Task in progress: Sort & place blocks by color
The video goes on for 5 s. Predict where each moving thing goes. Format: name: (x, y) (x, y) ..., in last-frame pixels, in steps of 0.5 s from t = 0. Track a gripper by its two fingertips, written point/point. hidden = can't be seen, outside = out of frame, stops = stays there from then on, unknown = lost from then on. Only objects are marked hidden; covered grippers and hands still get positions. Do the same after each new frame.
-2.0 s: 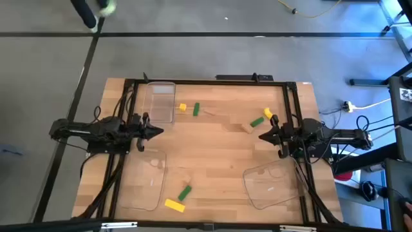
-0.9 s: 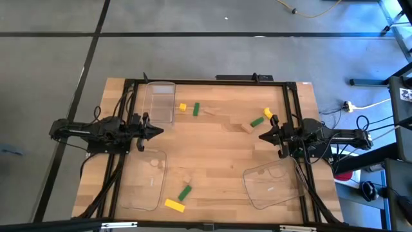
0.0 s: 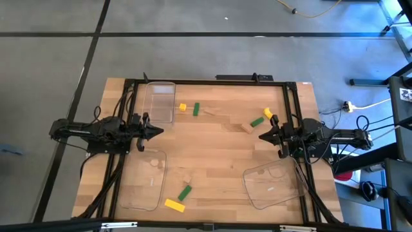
plain wooden rectangular block: (247, 128) (247, 128) (247, 128) (247, 128) (247, 128) (247, 128) (247, 128) hidden hidden hidden (232, 124)
robot's right gripper: (259, 138)/(259, 137) (259, 138)/(259, 137) (259, 138)/(259, 137) (285, 114)/(284, 113) (267, 99)/(267, 98) (260, 108)/(269, 110) (246, 119)/(256, 120) (243, 128)/(252, 124) (243, 134)/(250, 129) (245, 135)/(248, 132) (233, 132)/(235, 129)

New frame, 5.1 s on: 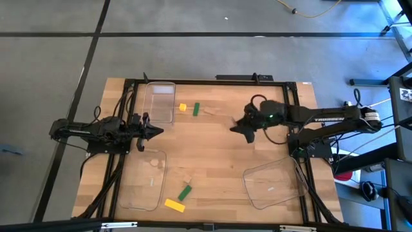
plain wooden rectangular block: (232, 124) (229, 123) (229, 123) (230, 123) (230, 125) (225, 125) (221, 127) (218, 128) (216, 127) (205, 123) (182, 120)
robot's left gripper: (164, 131)/(164, 131) (164, 131)/(164, 131) (159, 124)/(159, 124) (157, 112)/(157, 112) (184, 111)/(186, 118) (210, 117)/(211, 126) (218, 120)/(219, 128) (220, 124)/(220, 132) (220, 124)/(220, 129) (209, 119)/(210, 124) (182, 115)/(182, 120)
robot's right gripper: (230, 129)/(230, 125) (229, 129)/(228, 125) (229, 129)/(228, 126) (229, 129)/(228, 125) (229, 130)/(228, 126) (222, 131)/(221, 126) (220, 131)/(220, 126) (216, 135)/(215, 129) (215, 136)/(214, 130) (223, 137)/(221, 125) (239, 131)/(239, 121)

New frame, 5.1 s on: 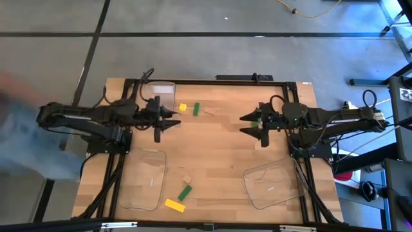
plain wooden rectangular block: (177, 119) (171, 100) hidden hidden hidden hidden hidden (164, 103) hidden (164, 103) (164, 103)
robot's left gripper: (180, 116)/(180, 121) (171, 94)/(174, 98) (163, 94)/(164, 98) (164, 100)/(164, 104) (168, 98)/(168, 102) (168, 103)/(169, 107) (167, 99)/(168, 105) (167, 91)/(169, 99) (191, 98)/(194, 105) (192, 114)/(193, 122) (192, 119)/(195, 127)

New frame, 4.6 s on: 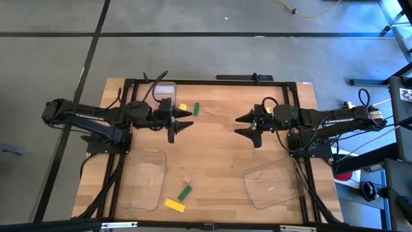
plain wooden cube: (187, 179) (187, 179) (187, 179) hidden hidden hidden hidden hidden hidden hidden (195, 119)
robot's left gripper: (192, 114)/(194, 122) (193, 125)/(195, 133) (189, 159)/(194, 166) (186, 174)/(192, 180) (186, 171)/(193, 177) (186, 174)/(193, 182) (183, 175)/(191, 182) (186, 176)/(193, 183) (187, 178)/(191, 182) (190, 160)/(192, 165) (194, 117)/(196, 122)

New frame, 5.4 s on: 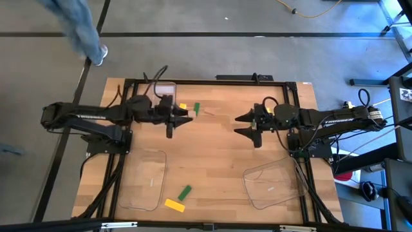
plain wooden cube: (192, 114) (192, 114) (185, 100) (174, 84) hidden hidden hidden hidden (162, 112) hidden hidden
robot's left gripper: (192, 115)/(193, 119) (193, 115)/(193, 119) (189, 96)/(191, 99) (163, 93)/(165, 97) (165, 109)/(166, 113) (162, 111)/(163, 115) (164, 107)/(165, 112) (182, 91)/(185, 96) (187, 101)/(188, 109) stops
robot's right gripper: (234, 130)/(235, 120) (234, 129)/(235, 119) (234, 129)/(235, 119) (234, 129)/(235, 119) (234, 129)/(235, 119) (234, 129)/(235, 119) (234, 129)/(235, 119) (234, 129)/(234, 118) (234, 128)/(234, 117) (233, 125)/(234, 115) (210, 115)/(216, 107)

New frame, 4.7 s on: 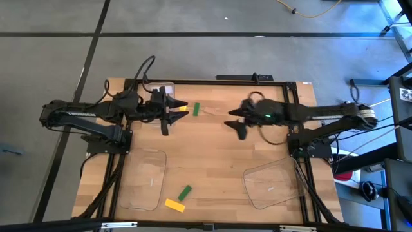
plain wooden rectangular block: (210, 111) (210, 111) (210, 111) (210, 111) (211, 127) (216, 154) (219, 158) (218, 159) (218, 160) (219, 160) (228, 156)
robot's right gripper: (224, 122)/(228, 113) (209, 113)/(216, 107) (211, 112)/(212, 111) (211, 112)/(212, 112) (209, 134)/(209, 134) (221, 159)/(221, 159) (228, 161)/(227, 160) (221, 164)/(217, 155) (221, 163)/(218, 153) (225, 159)/(223, 155) (236, 156)/(234, 151)

